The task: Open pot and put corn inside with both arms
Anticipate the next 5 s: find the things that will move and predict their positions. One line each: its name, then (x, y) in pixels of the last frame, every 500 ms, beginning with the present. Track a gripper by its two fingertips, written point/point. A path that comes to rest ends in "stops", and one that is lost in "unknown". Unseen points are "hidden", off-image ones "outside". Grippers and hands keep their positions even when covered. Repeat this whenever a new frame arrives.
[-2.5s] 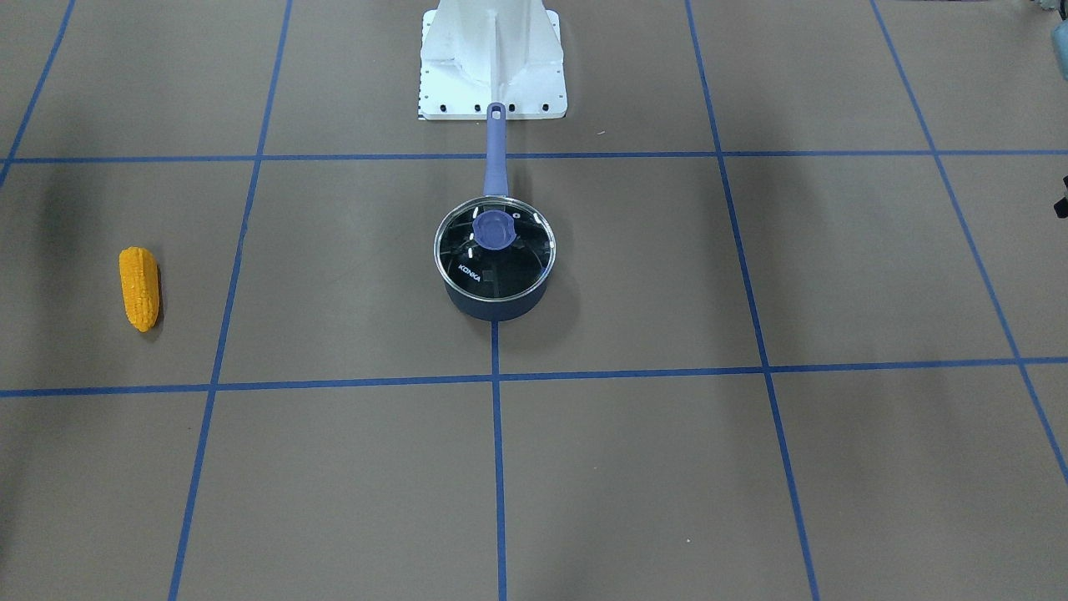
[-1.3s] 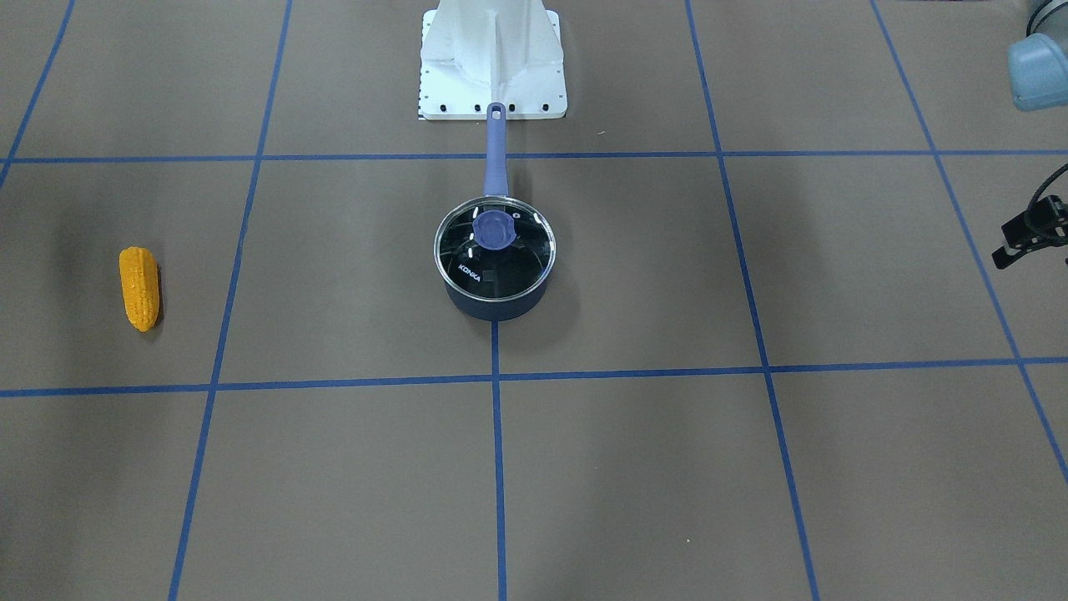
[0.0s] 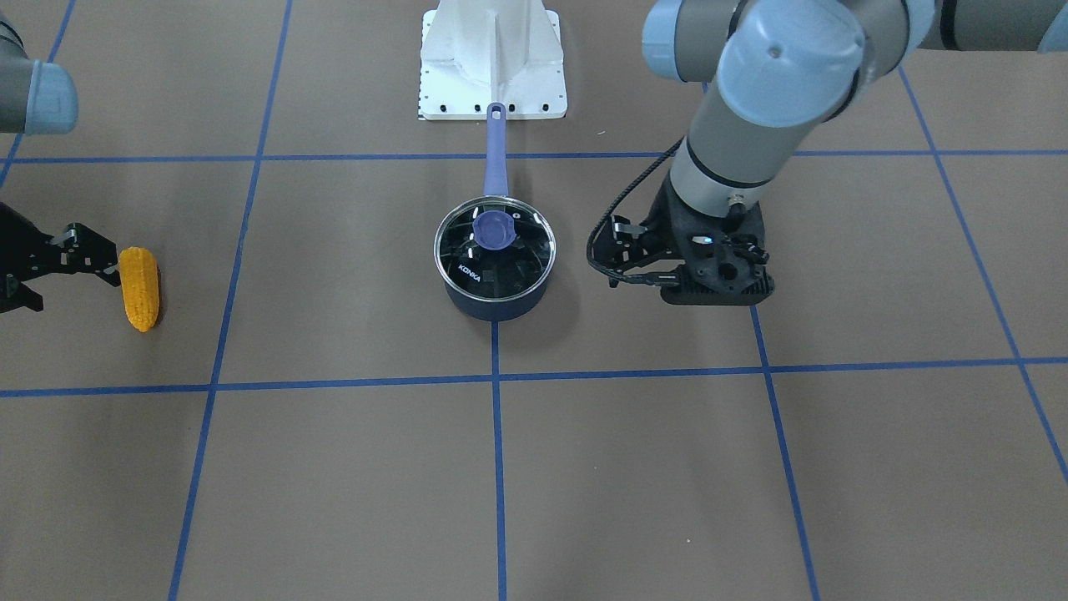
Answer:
yellow corn cob: (140, 289) (140, 289) (140, 289) (140, 289) (140, 289) (140, 289) (142, 289) (145, 290) (150, 291) (158, 294) (188, 298)
robot's left gripper: (689, 281)/(614, 279) (589, 259)/(517, 254) (562, 245)/(492, 238) (545, 234)/(479, 227) (539, 230)/(475, 222) (538, 231)/(475, 222) (530, 235)/(468, 225) (526, 242)/(465, 232) (521, 244)/(471, 235) (516, 243)/(475, 237) (512, 235)/(471, 228)
robot's right gripper: (117, 282)/(45, 305) (137, 272)/(71, 294) (151, 267)/(88, 288) (171, 265)/(110, 288) (174, 266)/(115, 288) (171, 269)/(120, 288) (163, 273)/(125, 288) (160, 279)/(132, 291) (168, 280)/(142, 291) (178, 285)/(152, 297) (194, 290)/(168, 302)

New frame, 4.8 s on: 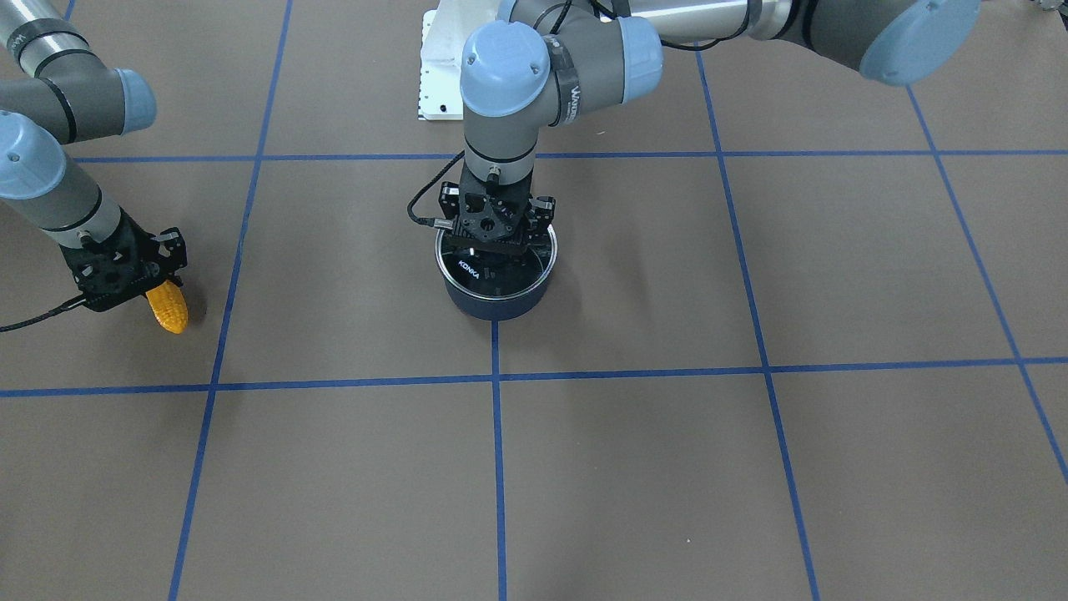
yellow corn cob: (162, 296) (215, 300) (283, 294) (383, 264) (431, 253) (474, 243) (484, 248) (479, 259) (476, 269) stops
glass lid with blue knob: (496, 245) (516, 253) (557, 266) (646, 287) (730, 296) (815, 303) (844, 304) (849, 302) stops
robot's left gripper: (514, 241)/(474, 234) (516, 236)/(474, 228) (574, 259)/(532, 251) (666, 283)/(623, 271) (754, 300)/(710, 286) (848, 307)/(805, 292) (889, 312)/(848, 296) (899, 302)/(859, 286) (893, 282)/(854, 267) (886, 278)/(839, 261) (956, 282)/(895, 265)
robot's right gripper: (184, 289)/(158, 301) (213, 293)/(186, 306) (295, 284)/(270, 298) (394, 251)/(370, 267) (456, 225)/(434, 242) (487, 225)/(466, 242) (496, 220)/(467, 245) (509, 205)/(462, 247) (505, 217)/(455, 260) (492, 225)/(439, 269) (371, 271)/(302, 311)

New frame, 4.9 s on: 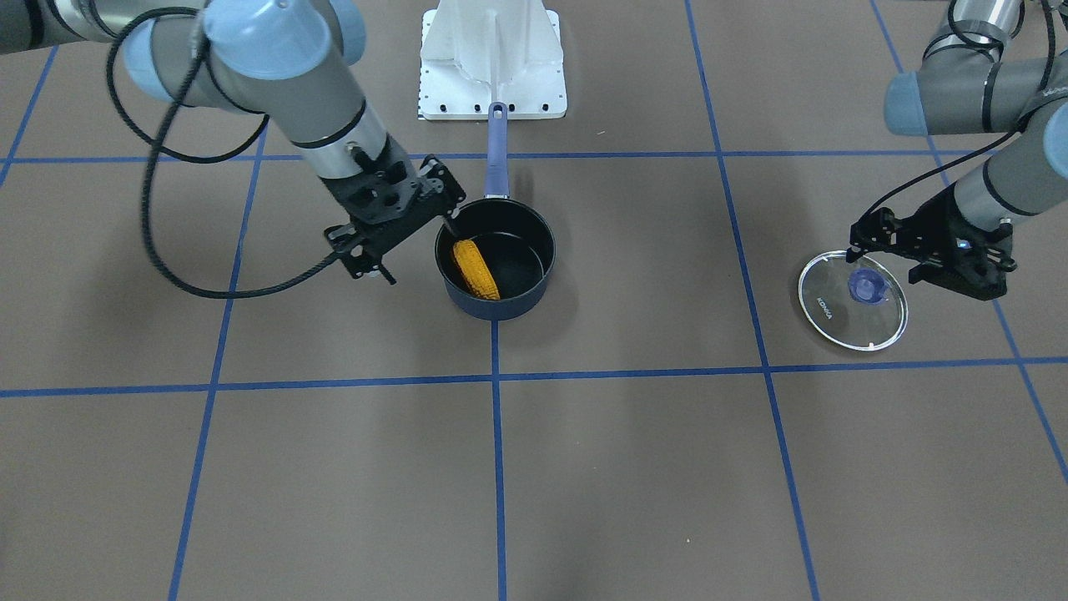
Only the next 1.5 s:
robot's left gripper: (935, 281)/(875, 263) (1033, 277)/(968, 260) outside/(1018, 239) outside/(1040, 224)
robot's right gripper: (405, 256)/(341, 298) (242, 309)/(163, 339) (35, 305)/outside outside

